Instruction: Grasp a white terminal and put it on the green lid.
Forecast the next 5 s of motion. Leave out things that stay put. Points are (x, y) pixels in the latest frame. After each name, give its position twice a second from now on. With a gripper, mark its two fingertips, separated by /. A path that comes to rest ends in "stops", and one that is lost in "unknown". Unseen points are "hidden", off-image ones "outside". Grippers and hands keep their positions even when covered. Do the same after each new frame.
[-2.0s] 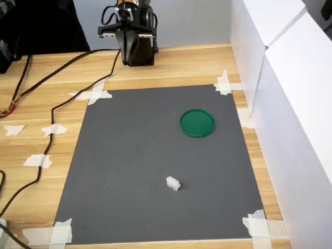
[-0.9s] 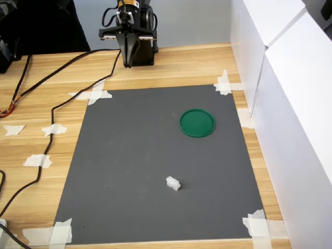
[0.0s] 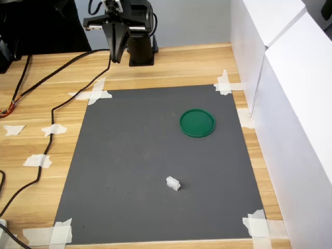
gripper: (117, 61)/(117, 61) (113, 73)/(113, 73) (113, 99)/(104, 101) (138, 123)/(107, 145) (171, 139)/(149, 164) (176, 150)/(157, 175) (186, 152)/(168, 178) (189, 154)/(173, 180) (183, 155)/(166, 181) (175, 159)/(157, 184) (178, 168)/(160, 194)

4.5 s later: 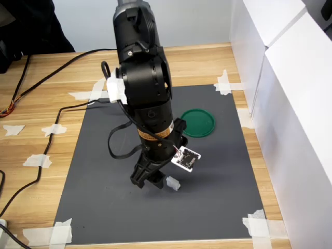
white terminal: (173, 183) (173, 183) (173, 183) (173, 184) (173, 186) (173, 186) (186, 167) (201, 130) (193, 110) (196, 116) (191, 121)
gripper: (175, 159)/(157, 184) (178, 168)/(160, 194) (182, 164)/(166, 190) (181, 167)/(166, 191) (176, 176)/(169, 188) (174, 183)/(170, 188) (178, 160)/(175, 166) (201, 120)/(198, 125) (192, 107)/(190, 111) (194, 114)/(192, 118) (191, 115)/(186, 124)

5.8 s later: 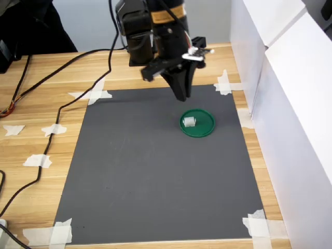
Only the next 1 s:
gripper: (187, 96)/(182, 100) (84, 70)/(84, 70) (96, 55)/(96, 55)

